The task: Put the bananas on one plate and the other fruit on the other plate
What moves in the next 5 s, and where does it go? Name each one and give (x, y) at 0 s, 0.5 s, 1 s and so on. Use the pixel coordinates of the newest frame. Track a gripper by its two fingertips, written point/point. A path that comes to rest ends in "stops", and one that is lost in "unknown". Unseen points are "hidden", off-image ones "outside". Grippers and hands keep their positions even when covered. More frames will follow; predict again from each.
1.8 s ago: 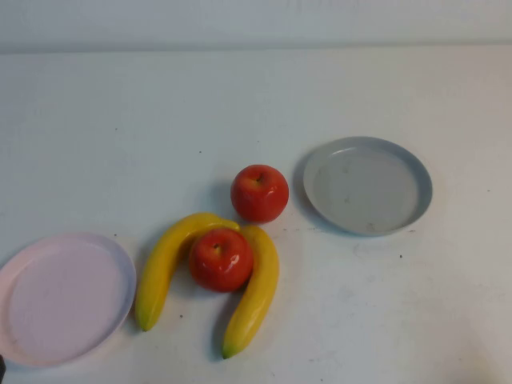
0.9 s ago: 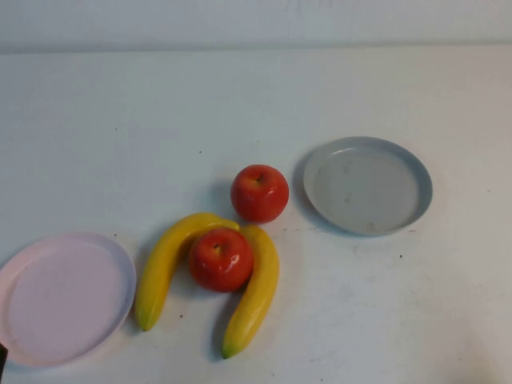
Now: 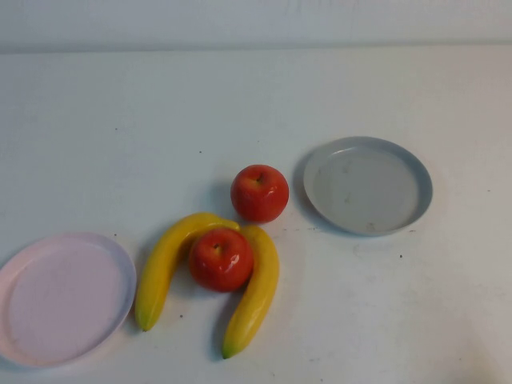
red apple: (221, 259) (221, 259) (221, 259) (221, 259) (221, 259) (222, 259) (223, 258) (162, 252) (91, 255) (93, 271) (91, 274)
robot's left gripper: outside outside (168, 250)/(169, 250) (210, 239)/(232, 261) (209, 227)/(248, 263) (208, 236)/(245, 273) (213, 238)/(244, 268) (159, 221)/(196, 255) (58, 229)/(102, 249) (50, 238)/(103, 259) (68, 214)/(120, 233)

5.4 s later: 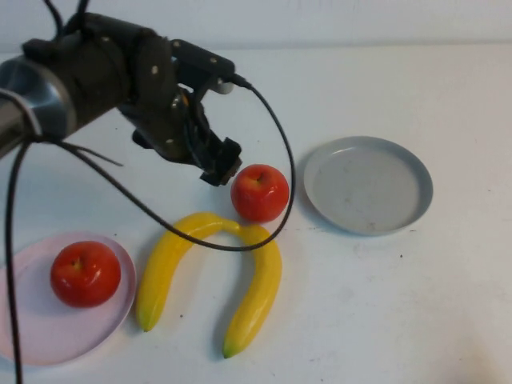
red apple: (259, 194) (255, 190) (251, 187) (246, 183) (171, 176) (102, 216) (37, 289) (21, 320) stops
robot's left gripper: (181, 152)/(225, 177) (241, 158)/(279, 186) (248, 167)/(284, 195) (235, 160)/(269, 186) (182, 116)/(226, 142) (15, 212)/(73, 233) outside/(30, 316) outside/(41, 296) outside/(49, 316) outside/(43, 266) outside

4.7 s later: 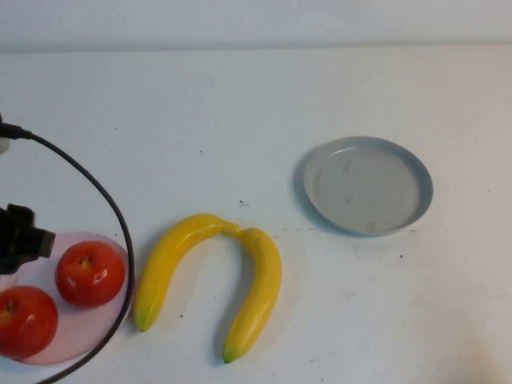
robot's left gripper: outside/(31, 248) outside (6, 277)/(6, 277) outside outside outside stops
robot's right gripper: outside outside outside outside outside outside outside outside outside (510, 273)/(510, 273) (376, 276)/(376, 276)

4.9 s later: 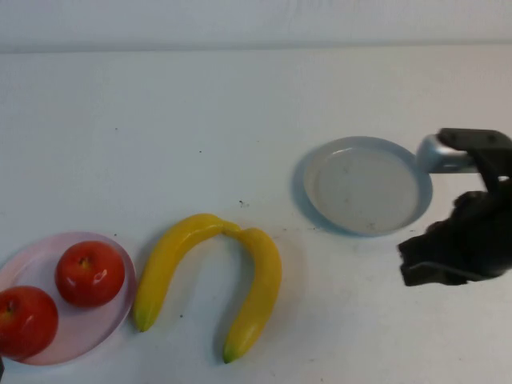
yellow banana: (261, 289) (261, 289) (267, 291) (292, 267) (349, 203) (387, 170) (393, 172) stops
yellow banana: (169, 258) (169, 258) (169, 256) (175, 259) (178, 261) (178, 261) (178, 261) (178, 261) (178, 261) (178, 261) (184, 263)
robot's right gripper: (413, 276)/(413, 276) (260, 292)/(282, 285) (250, 277)/(286, 268) (271, 289)/(295, 281) (356, 174)/(381, 171) (380, 162)/(402, 160) (387, 169)/(410, 168) (363, 154)/(396, 156) (188, 236)/(223, 227) (152, 283)/(198, 275) (149, 274)/(193, 269)

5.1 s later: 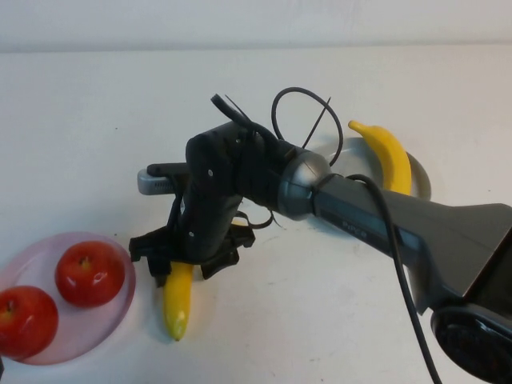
yellow banana: (186, 264) (208, 254) (286, 203) (348, 165) (341, 171) (330, 166) stops
robot's right gripper: (159, 278)/(199, 272) (192, 271)/(216, 263) (294, 168)/(317, 163) (334, 181)/(356, 178) (327, 184)/(356, 180) (337, 166)/(353, 163) (461, 239)/(462, 239) outside outside outside outside

